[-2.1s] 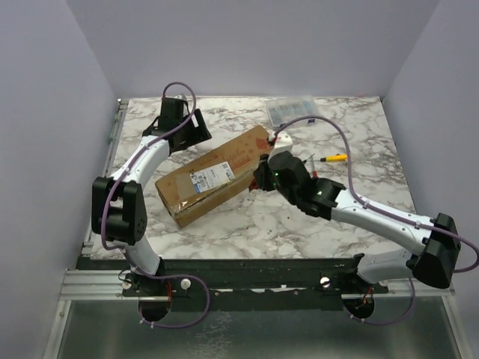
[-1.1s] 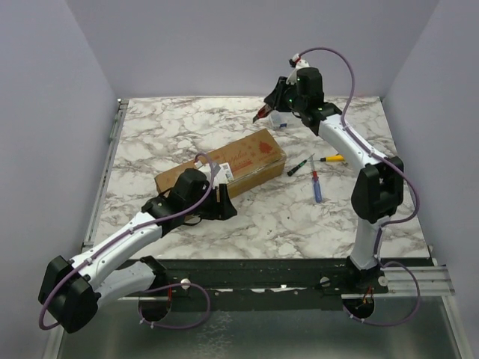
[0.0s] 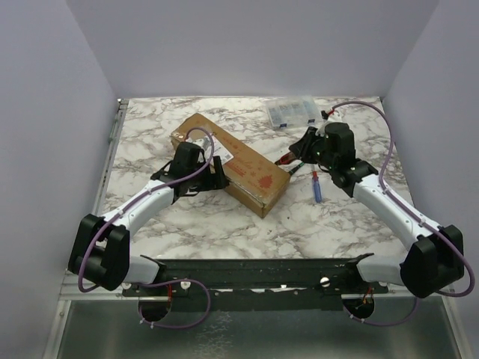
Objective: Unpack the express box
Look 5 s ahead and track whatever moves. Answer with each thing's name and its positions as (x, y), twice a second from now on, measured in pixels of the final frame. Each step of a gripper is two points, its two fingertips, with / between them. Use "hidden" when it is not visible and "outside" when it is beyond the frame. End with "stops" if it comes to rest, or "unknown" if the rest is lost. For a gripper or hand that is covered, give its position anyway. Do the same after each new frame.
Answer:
red utility knife: (289, 157) (297, 160) (282, 153) (262, 143) (239, 138) (211, 143) (207, 141) (206, 142) (206, 145) hidden hidden
robot's left gripper: (211, 185)/(229, 183) (219, 171)/(238, 170) (182, 156)/(198, 143) (189, 152)/(203, 142) (195, 138)/(208, 128) (195, 144)/(206, 135) stops
robot's right gripper: (291, 147)/(296, 148) (301, 149)/(306, 150) (301, 147)/(306, 147) (287, 156)/(293, 155) (234, 125)/(240, 123) (209, 133)/(214, 131) (204, 131)/(210, 129) (203, 132)/(209, 131) (203, 139)/(208, 137) (208, 164)/(213, 162) (221, 179)/(227, 177)

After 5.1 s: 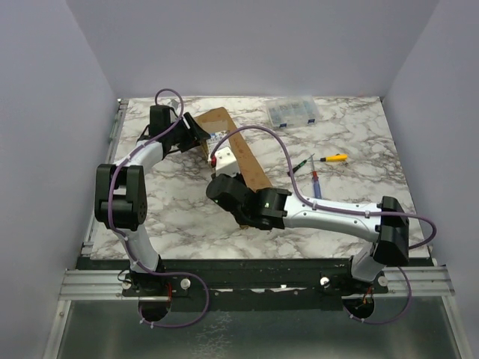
red utility knife: hidden hidden hidden (305, 182) (356, 185) (362, 194) (364, 202) (364, 204) (364, 204) (364, 204) hidden
robot's left gripper: (198, 142)/(207, 135) (198, 141)/(207, 135) (195, 141)/(209, 133) (184, 121)/(202, 117) (194, 128)/(212, 124) (201, 130)/(218, 126) (205, 132)/(222, 128) (199, 139)/(218, 135) (175, 183)/(192, 173) (189, 196)/(198, 189) (201, 186)/(201, 185)
robot's right gripper: (223, 186)/(228, 183) (233, 208)/(239, 205) (249, 221)/(254, 218) (304, 170)/(310, 170) (364, 180)/(366, 184) (375, 191)/(374, 197) (376, 197)/(377, 223) (336, 173)/(352, 189) (261, 166)/(279, 165) (254, 179)/(272, 177) (254, 176)/(272, 175)

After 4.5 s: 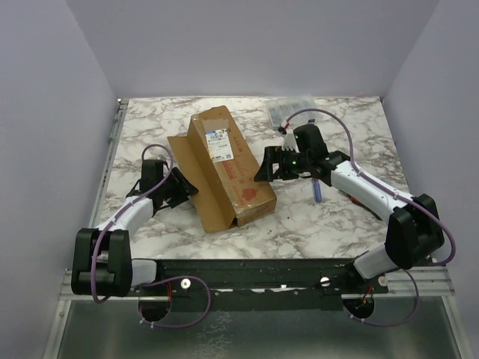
brown cardboard box: (226, 169) (226, 167) (227, 165) (222, 171) (222, 172) (222, 172) (224, 172) (228, 173) (230, 173) stops
robot's left gripper: (189, 196)/(198, 189) (201, 186)/(201, 186) (195, 167)/(195, 167) (197, 161)/(197, 161) (197, 163)/(198, 163) (197, 163)/(198, 163) (196, 163)/(196, 163) (196, 163)/(197, 163) (196, 163)/(197, 163) (201, 161)/(201, 160) (203, 158)/(203, 158)
robot's right gripper: (255, 179)/(272, 177) (254, 176)/(272, 175) (260, 180)/(283, 176) (239, 205)/(259, 181) (207, 225)/(228, 202) (218, 217)/(241, 199) (258, 201)/(278, 196) (260, 203)/(281, 204) (268, 179)/(282, 182) (273, 187)/(283, 188) (275, 150)/(299, 145)

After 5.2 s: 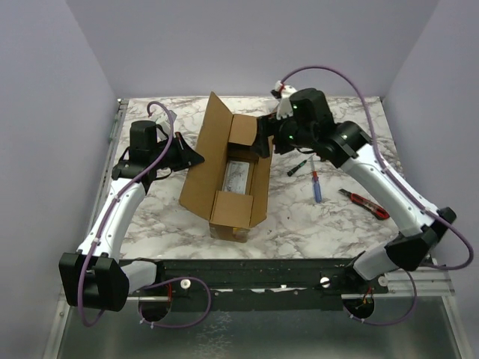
brown cardboard box: (231, 171) (236, 170) (236, 170) (231, 161) (230, 159) (232, 157) (237, 160) (240, 163) (238, 167) stops
clear plastic packet with label: (237, 182) (235, 181) (233, 180) (229, 175) (226, 169) (229, 161) (235, 164) (238, 168) (241, 173) stops
robot's left gripper: (203, 158)/(203, 158) (204, 156)/(204, 156) (204, 155)/(204, 155) (200, 152)/(200, 152) (199, 146)/(199, 146) (199, 150)/(199, 150) (206, 152)/(206, 152) (207, 155)/(207, 155) (208, 158)/(208, 158) stops
robot's right gripper: (251, 149)/(271, 142) (231, 188)/(247, 178) (230, 204)/(241, 197) (225, 229)/(232, 215) (233, 247)/(248, 234) (224, 192)/(244, 185) (227, 158)/(238, 160) (239, 166)/(250, 169) (234, 175)/(250, 177) (234, 179)/(253, 181) (242, 174)/(242, 174)

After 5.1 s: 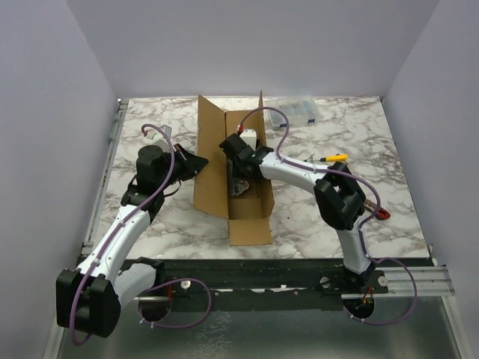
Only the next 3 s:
brown cardboard box: (237, 168) (235, 168) (224, 163) (196, 147) (196, 141) (200, 141) (200, 141)
clear plastic packet with label: (239, 173) (245, 153) (248, 130) (289, 133) (292, 200) (288, 226) (287, 228)
robot's left gripper: (207, 160)/(207, 160) (207, 160)/(207, 160) (198, 154)/(198, 154) (162, 144)/(162, 144) (151, 147)/(168, 135) (171, 115)/(190, 114) (173, 104)/(196, 123)
robot's right gripper: (241, 172)/(242, 172) (247, 157)/(247, 157) (244, 124)/(245, 124) (297, 132)/(298, 132) (292, 196)/(292, 196) (284, 214)/(304, 214) (335, 138)/(365, 133)

